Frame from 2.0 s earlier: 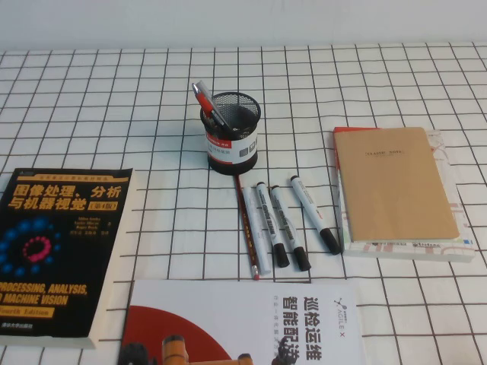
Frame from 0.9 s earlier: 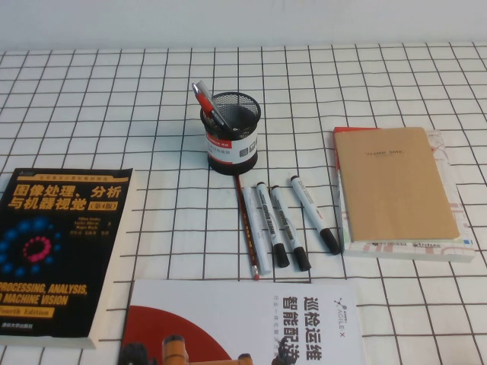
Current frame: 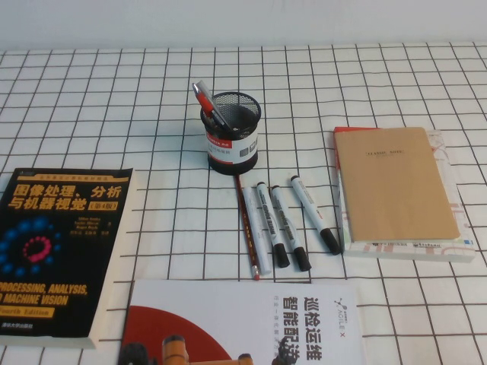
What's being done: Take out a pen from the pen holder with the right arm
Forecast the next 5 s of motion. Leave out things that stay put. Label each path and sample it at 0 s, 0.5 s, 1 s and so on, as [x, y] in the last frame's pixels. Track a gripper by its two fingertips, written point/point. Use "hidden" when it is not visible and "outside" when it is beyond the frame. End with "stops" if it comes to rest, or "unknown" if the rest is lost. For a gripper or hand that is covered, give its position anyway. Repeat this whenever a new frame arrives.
black robot gripper: outside outside [303, 179]/[309, 163] [267, 171]/[280, 154] [207, 158]/[232, 139] [201, 139]/[226, 120] [203, 129]/[226, 113] [206, 127]/[224, 114] [209, 124]/[220, 116] [210, 106]/[217, 100] [209, 78]/[216, 72]

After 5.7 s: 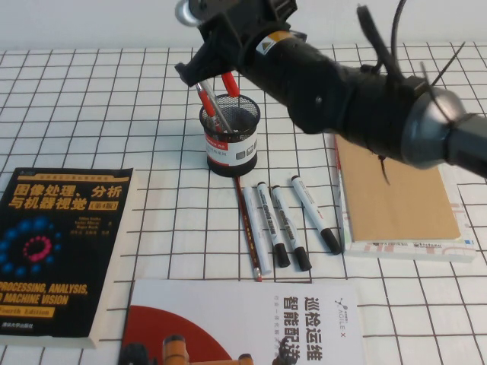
black pen with red cap: [221, 60] [236, 107] [237, 192] [235, 220] [234, 233] stops
black robot gripper: [208, 39]/[215, 33] [219, 75]/[227, 69] [223, 158]/[233, 153] [224, 187]/[233, 184] [224, 202]/[233, 200] [220, 202]/[240, 198] [231, 179]/[242, 163] [348, 237]/[346, 219] [410, 279]/[404, 262] outside outside

